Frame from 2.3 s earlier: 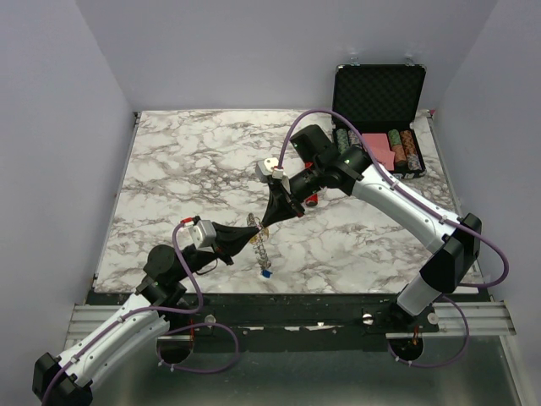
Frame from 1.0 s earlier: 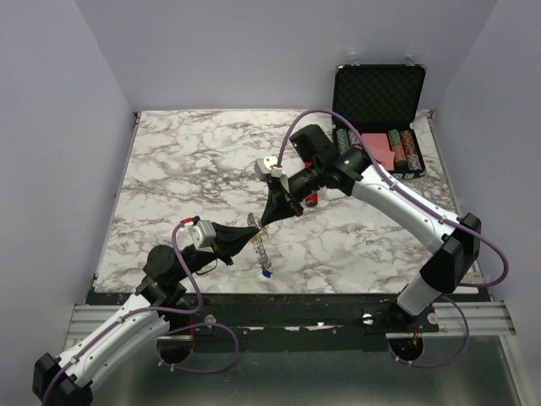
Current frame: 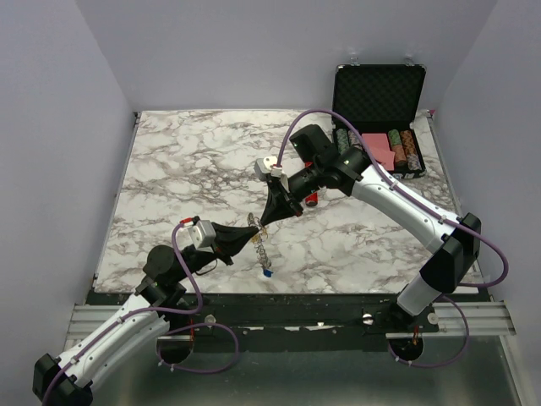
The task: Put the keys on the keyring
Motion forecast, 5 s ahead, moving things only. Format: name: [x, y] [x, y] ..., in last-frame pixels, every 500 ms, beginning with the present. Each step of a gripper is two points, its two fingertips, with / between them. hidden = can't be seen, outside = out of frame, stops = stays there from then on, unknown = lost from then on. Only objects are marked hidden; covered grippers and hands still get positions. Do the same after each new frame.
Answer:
large metal keyring disc with small rings: [259, 240] [258, 240] [257, 240] [257, 240] [258, 239] [255, 240] [253, 239] [255, 234] stops
small key with yellow tag: [264, 230] [264, 230] [264, 230] [263, 230] [263, 229] [266, 225] [271, 217] [268, 212] [265, 209] [264, 213] [263, 217]
robot's right gripper: [261, 223]/[261, 223] [261, 223]/[261, 223] [261, 223]/[261, 223] [260, 222]/[260, 222] [260, 222]/[260, 222] [262, 217]/[262, 217] [270, 211]/[270, 211] [266, 212]/[266, 212] [266, 209]/[266, 209] [265, 211]/[265, 211] [263, 214]/[263, 214]

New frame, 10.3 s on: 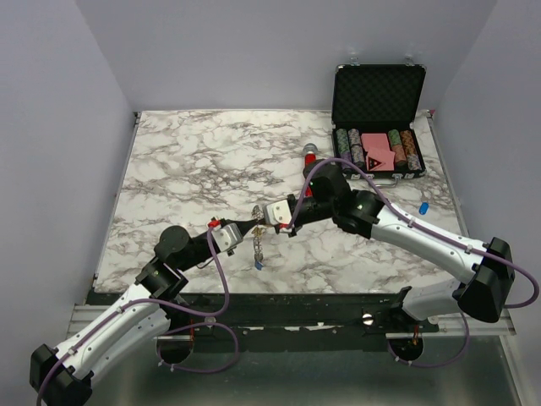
robot's left gripper: [258, 220]/[258, 220] [257, 219]/[257, 219] [256, 220]/[256, 220] [256, 220]/[256, 220] [255, 220]/[255, 220] [255, 217]/[255, 217] [254, 214]/[254, 214] [253, 210]/[253, 210] [251, 209]/[251, 209] [251, 216]/[251, 216] [251, 220]/[251, 220]

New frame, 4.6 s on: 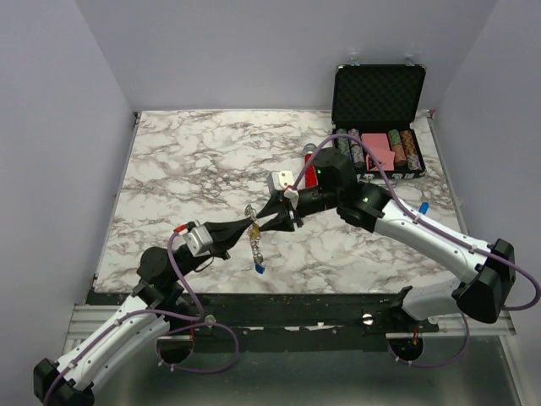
large metal keyring disc with small rings: [254, 234] [251, 233] [252, 234] [251, 235] [252, 236] [252, 236] [252, 236] [265, 235] [278, 232] [287, 229] [294, 226]
small key with yellow tag: [256, 228] [254, 230] [254, 230] [254, 230] [254, 231] [253, 232] [253, 232] [268, 230] [283, 227] [290, 223] [295, 220]
robot's left gripper: [252, 218]/[252, 218] [251, 220]/[251, 220] [251, 221]/[251, 221] [251, 221]/[251, 221] [251, 221]/[251, 221] [251, 221]/[251, 221] [251, 221]/[251, 221] [241, 213]/[252, 230] [243, 212]/[259, 240] [271, 214]/[279, 231] [286, 216]/[290, 225]
robot's right gripper: [259, 229]/[256, 217] [255, 226]/[253, 218] [255, 228]/[253, 218] [255, 227]/[254, 217] [256, 227]/[254, 217] [254, 224]/[253, 219] [252, 223]/[252, 223] [262, 228]/[262, 228] [282, 218]/[282, 218] [296, 210]/[296, 210] [295, 210]/[295, 210]

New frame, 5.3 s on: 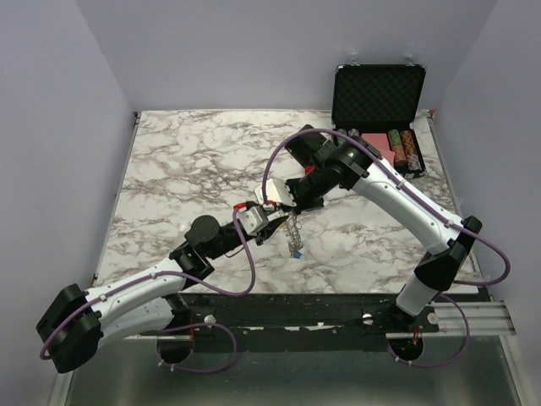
large metal keyring disc with small rings: [292, 225] [292, 224] [288, 226] [282, 230] [276, 222] [273, 216] [273, 215] [272, 216] [276, 227] [283, 240] [284, 239]
small key with yellow tag: [293, 220] [293, 220] [290, 222] [285, 224] [280, 215] [277, 208] [277, 206] [277, 207] [291, 218] [309, 231] [309, 229]
robot's left gripper: [284, 207]/[289, 214] [290, 208]/[291, 211] [293, 213]/[293, 213] [285, 215]/[285, 215] [273, 202]/[273, 202] [272, 199]/[272, 199] [271, 197]/[271, 197] [272, 196]/[272, 196] [267, 194]/[267, 194] [261, 200]/[261, 200] [280, 218]/[285, 224]
robot's right gripper: [294, 211]/[294, 211] [293, 212]/[293, 212] [294, 213]/[294, 213] [301, 214]/[297, 197] [291, 210]/[289, 198] [284, 203]/[282, 196] [281, 198]/[281, 195] [280, 196]/[280, 196] [279, 201]/[279, 201] [280, 202]/[281, 200] [312, 209]/[315, 201]

